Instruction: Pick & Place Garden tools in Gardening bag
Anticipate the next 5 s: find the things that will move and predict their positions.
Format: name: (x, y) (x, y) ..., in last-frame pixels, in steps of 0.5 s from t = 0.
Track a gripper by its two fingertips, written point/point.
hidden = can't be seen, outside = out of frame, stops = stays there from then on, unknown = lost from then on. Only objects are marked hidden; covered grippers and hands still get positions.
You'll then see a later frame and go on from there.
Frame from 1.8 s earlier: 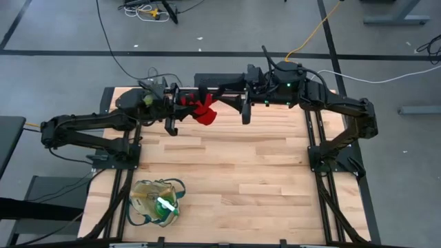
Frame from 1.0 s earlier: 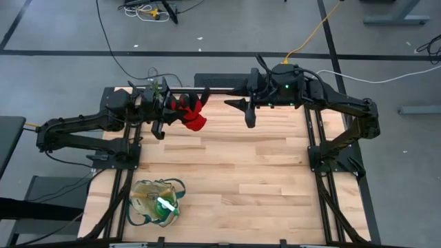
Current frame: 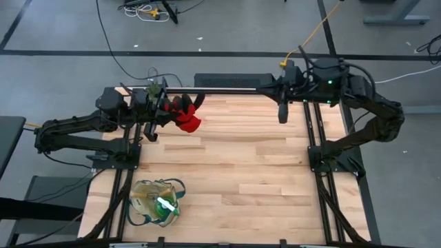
red and black gardening glove: (184, 113) (184, 115) (183, 129) (177, 149) (169, 166) (163, 178) (158, 178) (145, 175) (136, 174) (134, 175) (138, 181)
robot's left gripper: (183, 111)/(183, 112) (183, 112)/(182, 113) (181, 125)/(180, 127) (175, 145)/(174, 147) (166, 163)/(164, 165) (159, 176)/(157, 178) (154, 177)/(152, 179) (141, 174)/(139, 176) (132, 172)/(130, 173) (131, 173)/(129, 175) (138, 180)/(137, 181)
robot's right gripper: (256, 90)/(256, 90) (266, 96)/(266, 96) (274, 103)/(274, 103) (273, 108)/(273, 108) (273, 110)/(273, 110) (273, 110)/(273, 110) (270, 110)/(270, 110) (266, 111)/(266, 111) (266, 110)/(266, 110) (264, 105)/(264, 105) (258, 107)/(258, 107)

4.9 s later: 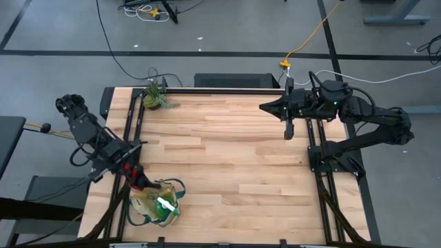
red and black gardening glove: (138, 179) (139, 187) (140, 195) (142, 197) (144, 196) (146, 196) (147, 196) (150, 197) (153, 200) stops
robot's left gripper: (137, 178)/(135, 180) (141, 186)/(139, 187) (139, 195)/(137, 196) (141, 198)/(139, 199) (143, 198)/(142, 199) (145, 196)/(144, 198) (146, 196)/(145, 197) (149, 198)/(148, 199) (151, 201)/(150, 202) (152, 200)/(150, 202) (156, 196)/(152, 202)

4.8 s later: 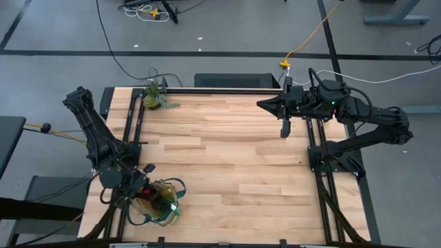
robot's left gripper: (155, 197)/(151, 202) (156, 196)/(151, 203) (157, 192)/(149, 203) (157, 193)/(146, 206) (156, 193)/(140, 210) (153, 194)/(135, 210) (149, 184)/(132, 201) (151, 158)/(138, 179) (143, 117)/(140, 142) (140, 114)/(138, 134) (139, 123)/(139, 125)
robot's right gripper: (257, 104)/(257, 104) (257, 104)/(257, 104) (257, 104)/(257, 104) (257, 104)/(257, 104) (257, 104)/(257, 104) (257, 104)/(257, 104) (257, 104)/(257, 104) (257, 104)/(257, 104) (259, 103)/(259, 103) (268, 102)/(268, 102) (270, 109)/(270, 109)

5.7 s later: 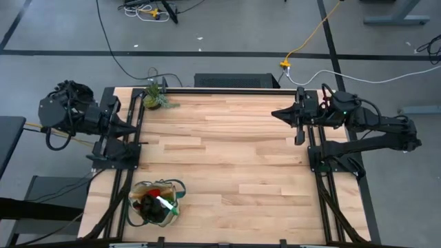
robot's left gripper: (138, 131)/(138, 131) (142, 147)/(142, 147) (152, 148)/(152, 148) (170, 128)/(170, 128) (171, 118)/(171, 119) (170, 124)/(170, 124) (164, 126)/(164, 126) (159, 127)/(159, 127) (162, 129)/(162, 129) (168, 136)/(168, 136) (168, 136)/(168, 136)
robot's right gripper: (271, 114)/(271, 114) (272, 113)/(272, 113) (272, 115)/(272, 115) (272, 116)/(272, 116) (272, 116)/(272, 116) (271, 116)/(271, 116) (271, 117)/(271, 117) (271, 124)/(271, 124) (275, 133)/(275, 133) (274, 136)/(274, 136) (274, 136)/(274, 135)

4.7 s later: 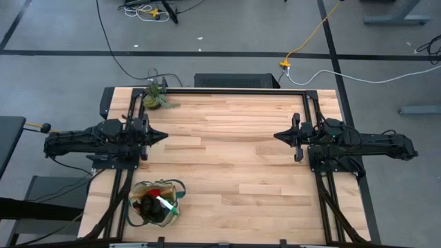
robot's left gripper: (168, 136)/(168, 136) (168, 138)/(168, 138) (171, 142)/(171, 142) (172, 147)/(172, 148) stops

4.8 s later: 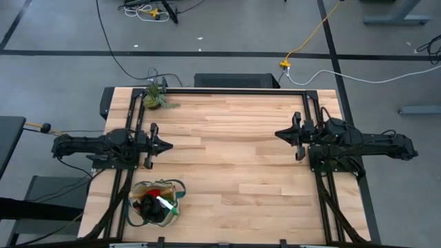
robot's right gripper: (274, 134)/(274, 133) (280, 130)/(280, 129) (280, 134)/(279, 133) (281, 138)/(281, 137) (281, 141)/(281, 140) (280, 142)/(280, 141) (277, 145)/(277, 144) stops

